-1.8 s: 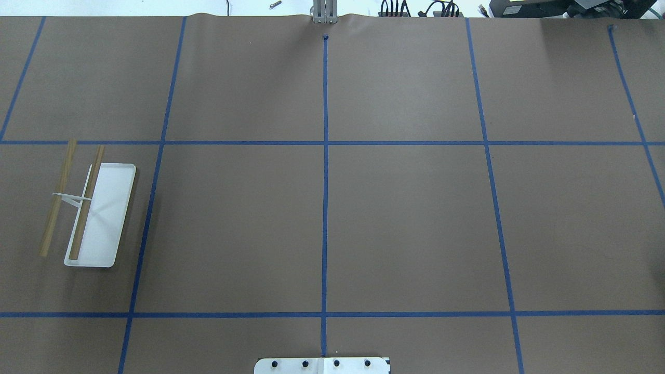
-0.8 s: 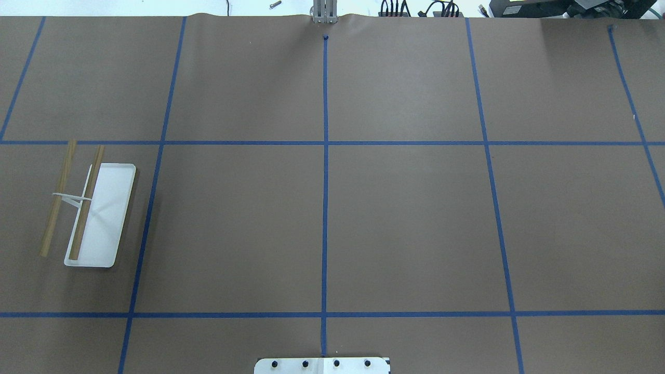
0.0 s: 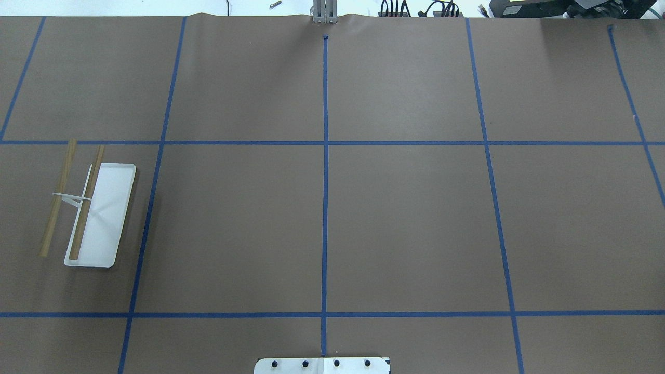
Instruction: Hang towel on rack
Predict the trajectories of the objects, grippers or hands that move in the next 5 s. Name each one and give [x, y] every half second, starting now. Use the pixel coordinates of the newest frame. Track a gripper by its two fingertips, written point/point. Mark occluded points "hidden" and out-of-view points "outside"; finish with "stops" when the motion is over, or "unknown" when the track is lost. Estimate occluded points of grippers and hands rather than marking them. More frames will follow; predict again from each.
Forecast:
blue and grey towel: hidden hidden hidden [646, 166] [591, 104] [541, 70] [485, 59] [425, 78] [400, 97] [404, 99] [405, 103]
robot's left gripper: outside outside outside outside [81, 68]/[120, 53] [176, 95]/[208, 66] [232, 116]/[260, 81] [275, 133]/[302, 95] [301, 134]/[328, 91] [321, 142]/[347, 98] [326, 144]/[352, 100]
robot's right gripper: outside outside outside outside [624, 87]/[625, 88] [569, 39]/[570, 40] [509, 36]/[510, 37] [426, 62]/[427, 64] [414, 61]/[415, 62] stops

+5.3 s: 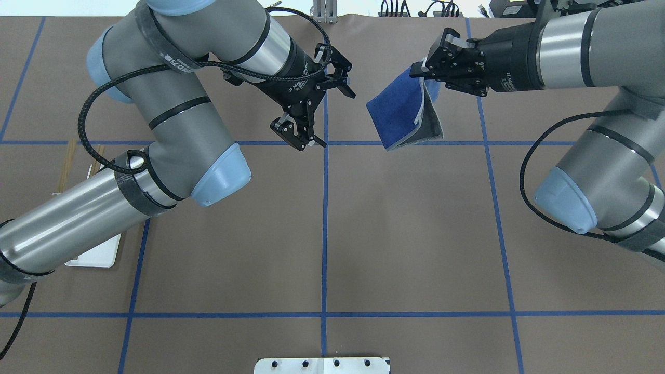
blue and grey towel: [405, 110] [424, 157] [428, 184] [409, 193] [389, 202] [376, 206] [374, 206] [375, 207] [378, 208] [361, 179] [335, 134]
robot's left gripper: [324, 142]/[350, 98] [314, 123]/[340, 77] [309, 115]/[335, 70] [311, 114]/[337, 69] [316, 113]/[343, 69] [330, 118]/[362, 77] [343, 140]/[382, 106] [358, 156]/[391, 133] [375, 150]/[376, 149] [373, 143]/[374, 143] [345, 100]/[346, 100]
robot's right gripper: [412, 73]/[413, 73] [428, 130]/[429, 130] [424, 160]/[425, 159] [392, 164]/[393, 163] [378, 186]/[379, 185] [368, 190]/[369, 189] [365, 190]/[366, 189] [367, 189]/[368, 189] [370, 190]/[371, 189] [371, 197]/[380, 190] [407, 192]/[440, 168]

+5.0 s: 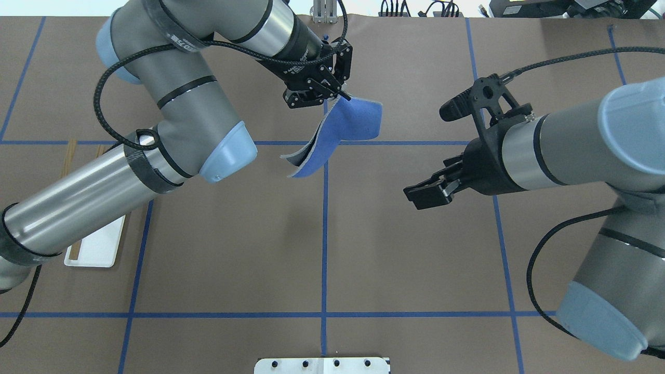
blue and grey towel: [335, 134] [290, 118] [214, 123] [161, 121] [131, 127] [110, 154] [84, 178] [77, 188] [75, 190] [72, 193] [85, 196]
robot's left gripper: [345, 100]/[346, 100] [284, 91]/[285, 91] [198, 86]/[198, 85] [116, 86]/[116, 85] [113, 98]/[113, 98] [78, 128]/[78, 127] [48, 155]/[48, 154] [26, 173]/[27, 172] [19, 179]/[20, 178] [13, 185]/[13, 183] outside/[13, 166]
robot's right gripper: [407, 192]/[440, 168] [483, 153]/[522, 130] [546, 128]/[587, 113] [575, 125]/[617, 115] [574, 124]/[616, 115] [567, 120]/[609, 113] [564, 117]/[605, 111] [562, 117]/[603, 110] [556, 113]/[597, 108] stops

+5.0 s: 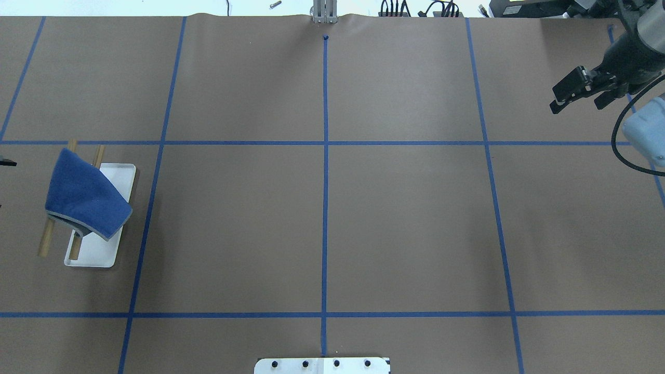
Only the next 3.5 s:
robot's left gripper: outside/[13, 166] outside outside outside outside outside outside outside
robot's right gripper: [553, 111]/[594, 107] [583, 105]/[626, 103] [643, 110]/outside outside outside outside stops

